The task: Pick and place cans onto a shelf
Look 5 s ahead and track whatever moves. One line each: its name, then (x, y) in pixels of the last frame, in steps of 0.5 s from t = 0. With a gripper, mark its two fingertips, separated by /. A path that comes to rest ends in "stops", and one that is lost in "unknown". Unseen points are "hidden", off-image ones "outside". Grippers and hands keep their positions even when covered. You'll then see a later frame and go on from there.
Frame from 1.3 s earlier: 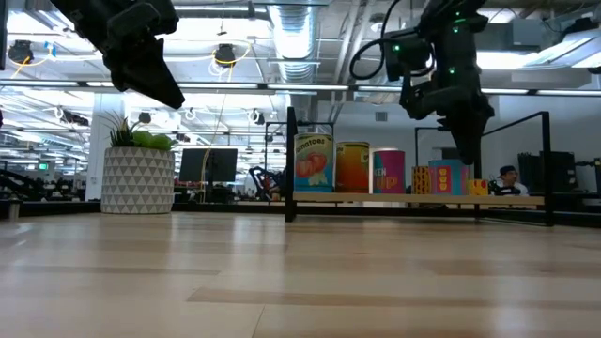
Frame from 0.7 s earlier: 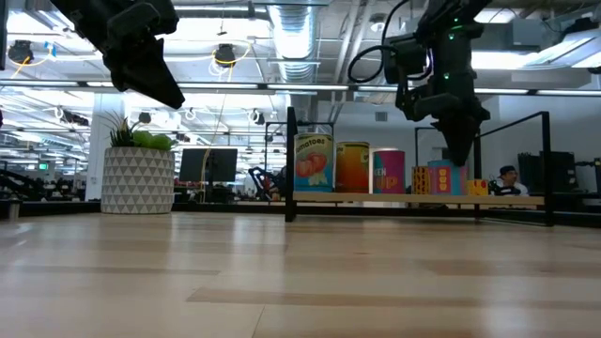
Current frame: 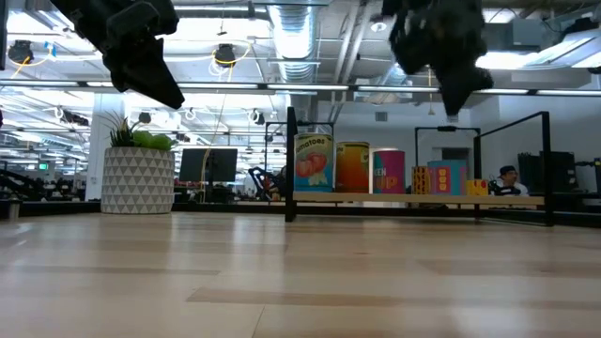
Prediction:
robot's left gripper: (181, 106)/(183, 102) (179, 73)/(178, 62) (162, 73)/(159, 63) (153, 82)/(149, 71) (141, 99)/(137, 90) (146, 82)/(140, 71) (144, 71)/(134, 62) stops
robot's right gripper: (449, 120)/(451, 122) outside outside (498, 32)/(494, 37) (490, 85)/(487, 89) (492, 89)/(489, 93) stops

